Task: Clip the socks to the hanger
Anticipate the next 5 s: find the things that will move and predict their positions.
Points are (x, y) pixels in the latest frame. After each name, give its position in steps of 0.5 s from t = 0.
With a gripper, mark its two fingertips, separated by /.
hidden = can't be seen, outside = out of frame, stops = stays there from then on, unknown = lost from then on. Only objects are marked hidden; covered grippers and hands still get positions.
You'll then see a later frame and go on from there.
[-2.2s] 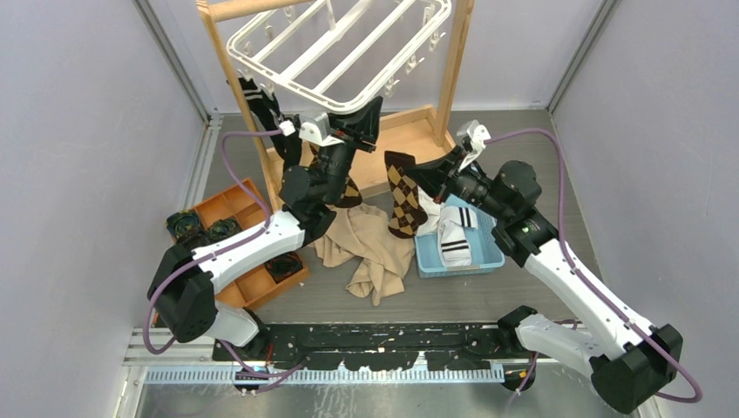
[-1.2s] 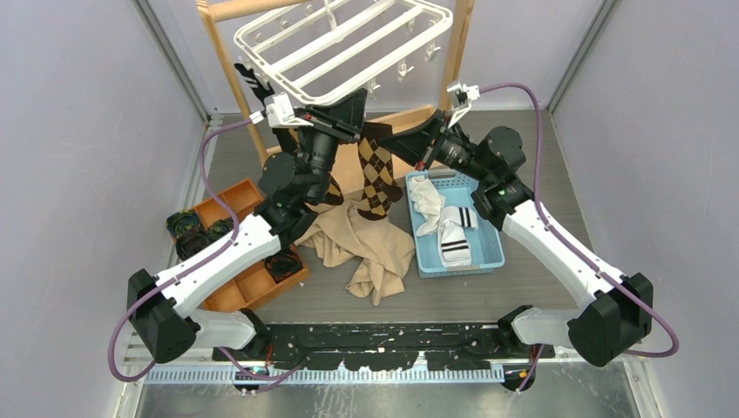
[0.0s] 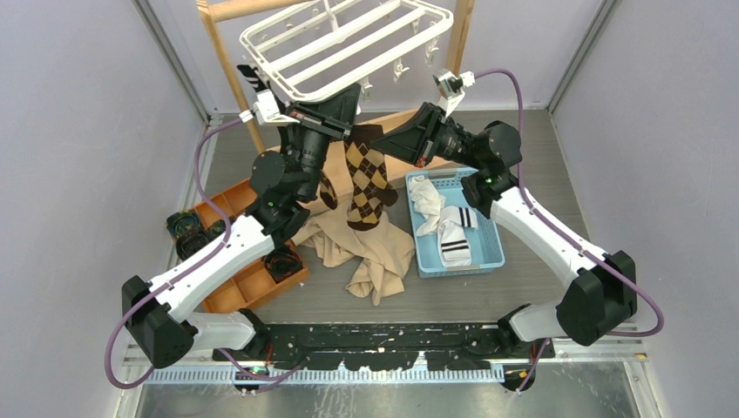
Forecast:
brown argyle sock: (367, 178) (368, 164) (370, 180) (369, 190) (352, 167) (357, 164) (361, 162) (361, 162) (362, 158) (363, 159) (367, 163)
robot's right gripper: (371, 141)/(371, 141) (369, 135)/(369, 135) (385, 149)/(385, 148) (359, 151)/(358, 151) (359, 133)/(359, 133) (359, 126)/(359, 126) (360, 120)/(360, 120) (359, 118)/(359, 118) (359, 120)/(359, 120) (363, 122)/(363, 122) (365, 121)/(365, 121)

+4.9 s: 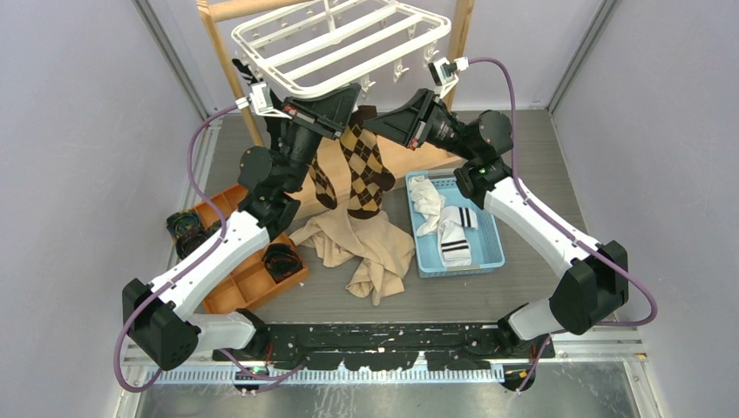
brown argyle sock: (366, 165) (369, 156) (370, 154) (366, 154) (364, 154) (346, 157) (336, 169) (348, 168) stops
brown argyle sock: (316, 161) (308, 161) (312, 161) (299, 157) (314, 174) (316, 167) (309, 163) (316, 165) (318, 172) (320, 170) (315, 167)
black sock with white stripes: (262, 106) (262, 106) (262, 106) (264, 108) (269, 103) (269, 99) (274, 95) stops
robot's left gripper: (352, 83)/(355, 83) (353, 84)/(356, 83) (352, 83)/(355, 82) (348, 86)/(357, 82) (340, 94)/(354, 86) (328, 113)/(344, 102) (312, 139)/(332, 133) (301, 199)/(328, 213) (302, 219)/(328, 230) (310, 224)/(335, 234) (322, 219)/(339, 229)
robot's right gripper: (364, 122)/(364, 122) (365, 116)/(365, 116) (364, 113)/(364, 113) (364, 113)/(364, 113) (364, 114)/(364, 114) (362, 127)/(363, 127) (373, 152)/(381, 145) (402, 197)/(424, 176) (413, 204)/(440, 193) (429, 209)/(460, 207) (428, 196)/(457, 193)

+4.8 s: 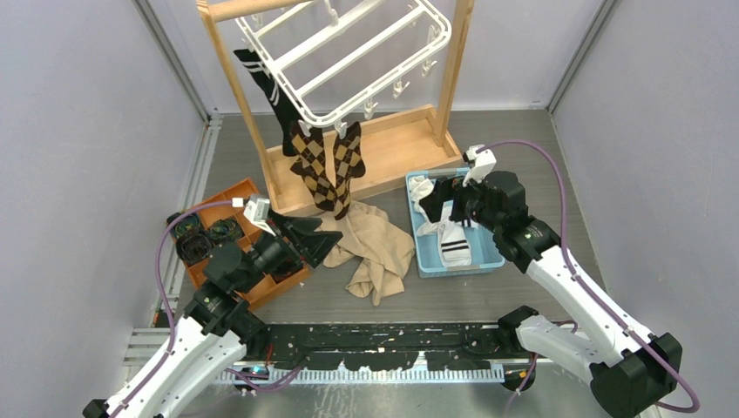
white sock with black stripes: (454, 237) (454, 237) (454, 237) (454, 237) (454, 237) (460, 230) (463, 218) (444, 187) (422, 190) (392, 205) (373, 213)
robot's left gripper: (322, 219)/(341, 230) (320, 223)/(335, 230) (320, 223)/(335, 229) (320, 222)/(336, 228) (318, 221)/(334, 228) (317, 219)/(333, 226) (320, 214)/(337, 225) (333, 204)/(349, 227) (343, 194)/(357, 219) (352, 189)/(363, 201) (356, 187)/(360, 192)
robot's right gripper: (423, 200)/(452, 193) (444, 204)/(466, 208) (461, 211)/(478, 227) (460, 211)/(473, 232) (463, 213)/(469, 224) (467, 207)/(467, 207) (476, 182)/(476, 182) (452, 157)/(453, 157) (425, 159)/(425, 159) (387, 179)/(387, 179) (372, 187)/(372, 186)

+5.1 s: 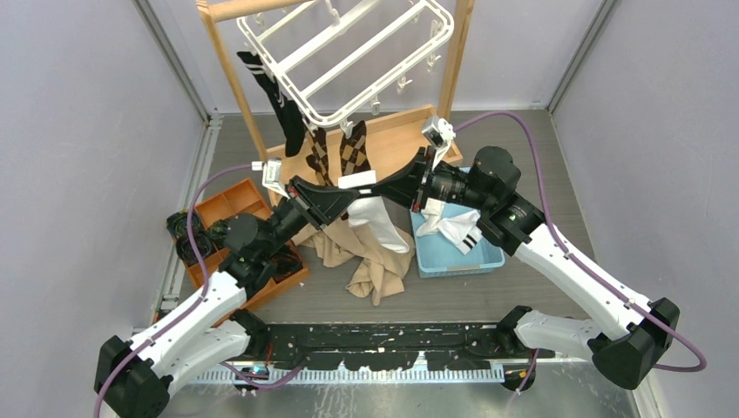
white sock with black stripes: (372, 212) (356, 225) (357, 235) (363, 231) (366, 227) (368, 227) (366, 229) (364, 230) (363, 223) (363, 216) (363, 211)
robot's left gripper: (357, 188)/(358, 189) (349, 208)/(350, 209) (354, 214)/(354, 215) (351, 207)/(352, 209) (340, 202)/(349, 222) (352, 200)/(358, 215) (344, 196)/(354, 217) (358, 204)/(360, 208) (353, 199)/(354, 200) (351, 191)/(352, 192) (350, 185)/(350, 186)
robot's right gripper: (372, 186)/(372, 186) (369, 205)/(377, 182) (360, 224)/(362, 195) (360, 206)/(360, 206) (366, 206)/(366, 206) (366, 208)/(366, 207) (367, 210)/(367, 210) (366, 210)/(366, 209) (365, 208)/(368, 189) (362, 201)/(367, 180) (361, 191)/(365, 176)

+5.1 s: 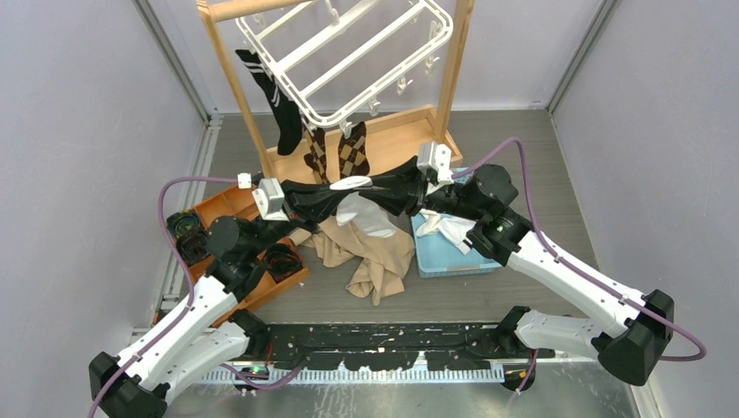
white sock with black stripes: (363, 209) (372, 207) (390, 189) (398, 194) (387, 213) (380, 214) (373, 217) (365, 220) (362, 228) stops
robot's left gripper: (350, 183)/(350, 185) (341, 174)/(354, 194) (318, 158)/(343, 188) (342, 168)/(362, 202) (345, 176)/(361, 209) (346, 179)/(359, 206) (354, 184)/(360, 198) (353, 195)/(354, 196) (347, 201)/(347, 202) stops
robot's right gripper: (359, 190)/(362, 179) (361, 183)/(362, 183) (403, 157)/(403, 156) (393, 167)/(394, 166) (388, 186)/(388, 185) (381, 187)/(381, 186) (374, 191)/(374, 190) (374, 197)/(377, 172) (387, 140)/(395, 116) (378, 118)/(385, 94) (368, 114)/(376, 91)

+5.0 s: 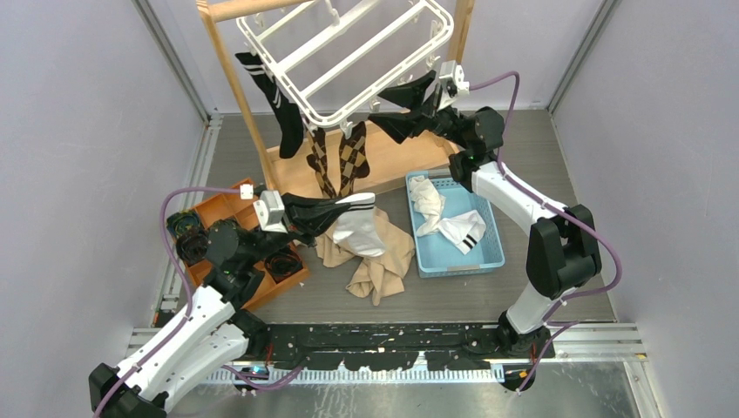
white sock with black stripes: (359, 226) (358, 224) (357, 223) (357, 223) (357, 223) (355, 215) (352, 199) (353, 187) (356, 176) (358, 171) (358, 170)
robot's left gripper: (348, 199)/(348, 201) (345, 198)/(345, 200) (345, 198)/(346, 200) (345, 197)/(346, 199) (345, 197)/(346, 199) (344, 197)/(344, 198) (344, 180)/(345, 181) (352, 154)/(353, 154) (355, 142)/(356, 142) stops
robot's right gripper: (369, 115)/(376, 92) (363, 112)/(370, 91) (362, 107)/(368, 87) (362, 109)/(367, 90) (362, 111)/(366, 92) (362, 109)/(365, 96) (362, 109)/(364, 99) (362, 108)/(363, 100) (362, 106)/(364, 100) (363, 104)/(364, 98) (357, 108)/(358, 103)

